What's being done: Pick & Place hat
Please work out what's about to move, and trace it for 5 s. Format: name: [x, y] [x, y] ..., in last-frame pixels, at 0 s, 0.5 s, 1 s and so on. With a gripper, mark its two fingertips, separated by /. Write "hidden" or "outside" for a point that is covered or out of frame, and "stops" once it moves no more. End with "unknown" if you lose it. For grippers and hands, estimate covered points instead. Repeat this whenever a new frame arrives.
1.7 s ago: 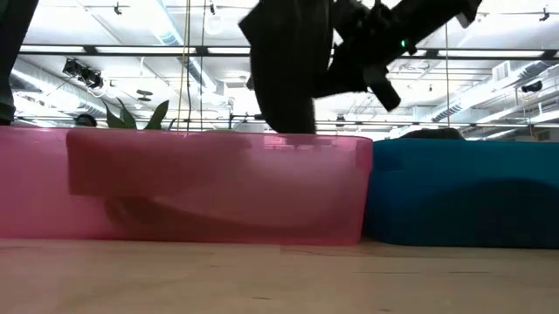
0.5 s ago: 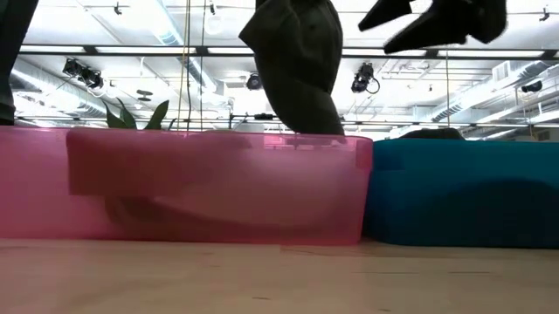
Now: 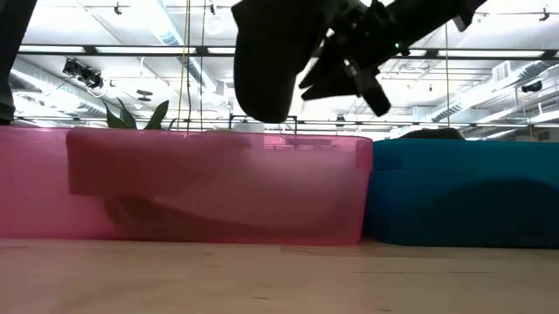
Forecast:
dark olive baseball cap: [279, 39] [300, 47] [302, 54] [303, 56] [316, 47] [342, 40] [369, 46] [392, 42] [425, 31] [471, 28] [431, 91]
robot's left gripper: outside outside outside outside outside outside [287, 31]/[289, 20] [291, 41]/[291, 35] outside outside outside
robot's right gripper: [303, 95]/[300, 83] [344, 62]/[344, 61] [371, 27]/[371, 27] [351, 45]/[356, 49] [309, 69]/[309, 70] [354, 38]/[354, 38] [382, 46]/[382, 46] [396, 29]/[396, 29] [418, 5]/[418, 5] [451, 0]/[451, 0] [428, 69]/[428, 69]

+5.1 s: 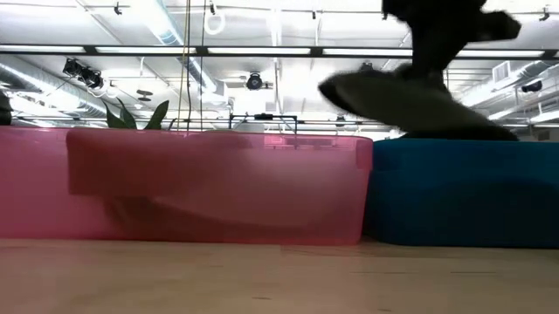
dark olive baseball cap: [419, 106] [391, 136] [400, 153] stops
robot's left gripper: outside outside [193, 41]/[188, 38] [190, 65]/[185, 63] [190, 66]/[185, 63] [185, 65]/[180, 61] [192, 69]/[188, 66] [200, 72]/[198, 70] [201, 65]/[198, 62] [181, 96]/[178, 94] [162, 81]/[159, 79]
robot's right gripper: [419, 85]/[419, 85] [425, 146]/[425, 146] [436, 181]/[438, 181] [411, 136]/[430, 141] [395, 112]/[403, 118] [350, 99]/[359, 106] [316, 29]/[315, 45] [383, 17]/[374, 36] outside/[422, 18] outside/[450, 9] outside/[459, 1]

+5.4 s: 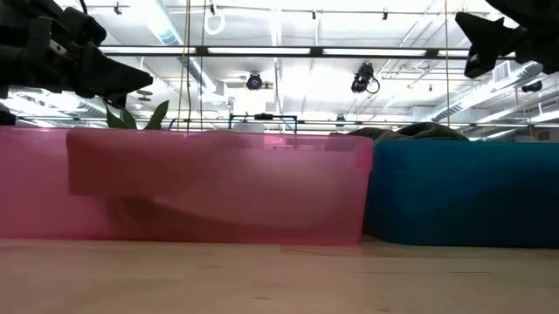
robot's left gripper: [152, 79]/[149, 76] [148, 83]/[145, 80] [147, 91]/[143, 88] [147, 87]/[144, 84] stops
robot's right gripper: outside/[458, 14] [488, 21]/[461, 40] [488, 55]/[461, 68] stops

